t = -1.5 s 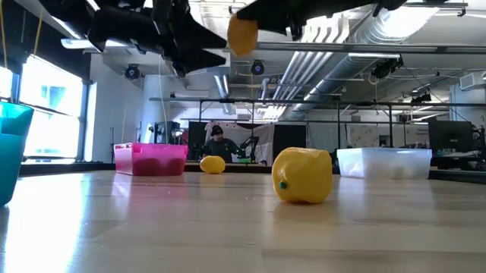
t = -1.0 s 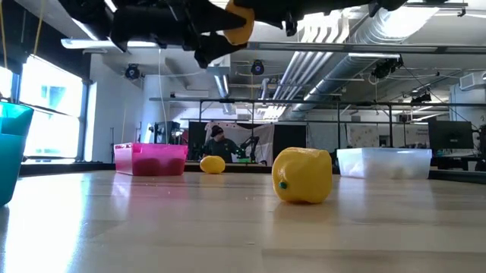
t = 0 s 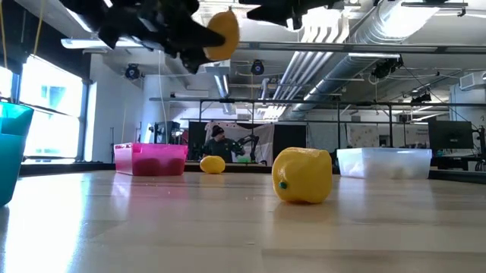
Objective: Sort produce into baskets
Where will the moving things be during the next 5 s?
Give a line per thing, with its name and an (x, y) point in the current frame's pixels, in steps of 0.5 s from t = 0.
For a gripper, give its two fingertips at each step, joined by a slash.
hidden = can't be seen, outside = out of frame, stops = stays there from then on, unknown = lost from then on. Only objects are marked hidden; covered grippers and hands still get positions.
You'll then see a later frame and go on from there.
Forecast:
yellow lemon: (222, 35) (130, 33) (38, 32) hidden hidden hidden hidden hidden hidden hidden hidden
robot's left gripper: (231, 54)/(226, 44) (135, 53)/(119, 35) outside outside outside outside (51, 62)/(46, 58) (165, 112)/(165, 112) (212, 128)/(212, 130) (208, 149)/(211, 155) (208, 158)/(212, 164)
robot's right gripper: outside/(247, 14) (244, 46)/(245, 47) (243, 53)/(243, 53) (244, 56)/(244, 56) (245, 57)/(245, 57) (245, 58)/(245, 58) (254, 83)/(254, 83) (268, 105)/(268, 105) (272, 113)/(272, 113) (275, 117)/(275, 117) (276, 118)/(276, 118)

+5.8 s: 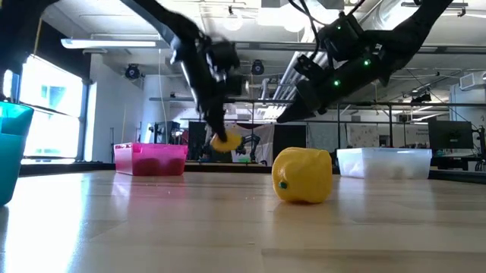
yellow lemon: (226, 141) (133, 92) (40, 42) hidden hidden hidden hidden hidden hidden hidden hidden
robot's left gripper: (222, 142)/(222, 143) (207, 99)/(204, 97) (83, 46)/(66, 33) outside outside outside outside (119, 64)/(119, 64) (174, 64)/(174, 64) (186, 59)/(186, 59) (187, 58)/(187, 58)
robot's right gripper: (277, 122)/(277, 122) (290, 132)/(290, 132) (286, 125)/(286, 125) (286, 124)/(286, 124) (286, 123)/(286, 123) (285, 123)/(285, 123) (286, 127)/(286, 127) (287, 129)/(284, 130) (293, 105)/(285, 110) (294, 95)/(292, 96) (309, 125)/(284, 131)

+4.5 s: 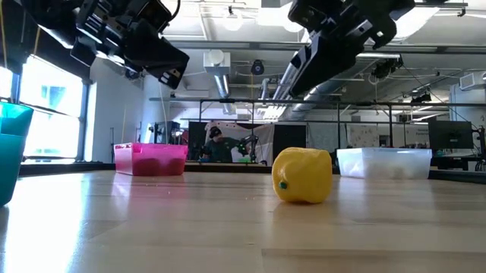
yellow lemon with green stem: (302, 175) (302, 175) (302, 175) (290, 161) (267, 132) (249, 103) (244, 88) (243, 86) (230, 82) (175, 68) (119, 53)
robot's left gripper: (186, 59)/(186, 59) (187, 58)/(187, 58) (187, 59)/(187, 59) (187, 59)/(187, 59) (194, 68)/(194, 68) (204, 87)/(201, 83) (224, 88)/(223, 81) (245, 86)/(247, 80) (245, 84)/(245, 80) (214, 63)/(209, 57) (137, 63)/(123, 51)
robot's right gripper: (294, 95)/(292, 96) (309, 125)/(284, 131) (324, 150)/(282, 153) (326, 191)/(295, 190) (286, 145)/(280, 149) (264, 115)/(265, 116) (253, 99)/(254, 100) (251, 97)/(252, 99) (251, 97)/(253, 99) (260, 111)/(263, 111) (261, 123)/(261, 123)

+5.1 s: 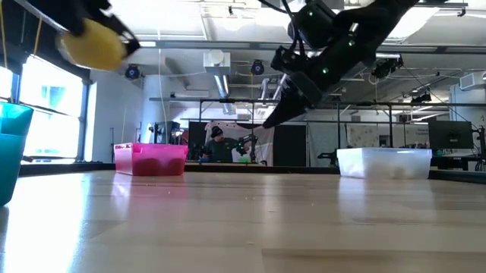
robot's left gripper: (113, 56)/(96, 42) outside outside outside outside (137, 93)/(136, 93) (204, 63)/(204, 63) (205, 63)/(205, 63) (204, 67)/(204, 67) (203, 67)/(203, 67) (197, 66)/(197, 66)
robot's right gripper: (264, 127)/(264, 127) (266, 130)/(266, 130) (266, 130)/(266, 130) (268, 132)/(268, 132) (266, 130)/(266, 130) (261, 123)/(261, 123) (250, 105)/(250, 105) (272, 101)/(272, 101) (323, 84)/(323, 84) (345, 81)/(345, 81) (361, 83)/(361, 83)

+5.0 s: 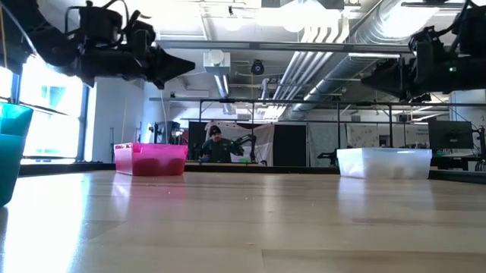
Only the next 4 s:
robot's left gripper: (197, 66)/(197, 66) (160, 70)/(160, 70) (140, 71)/(140, 71) (126, 81)/(126, 81) (129, 69)/(129, 69) (131, 75)/(131, 75) stops
robot's right gripper: (361, 83)/(361, 83) (370, 86)/(370, 86) (372, 86)/(372, 86) (371, 85)/(371, 85) (370, 92)/(370, 92) stops

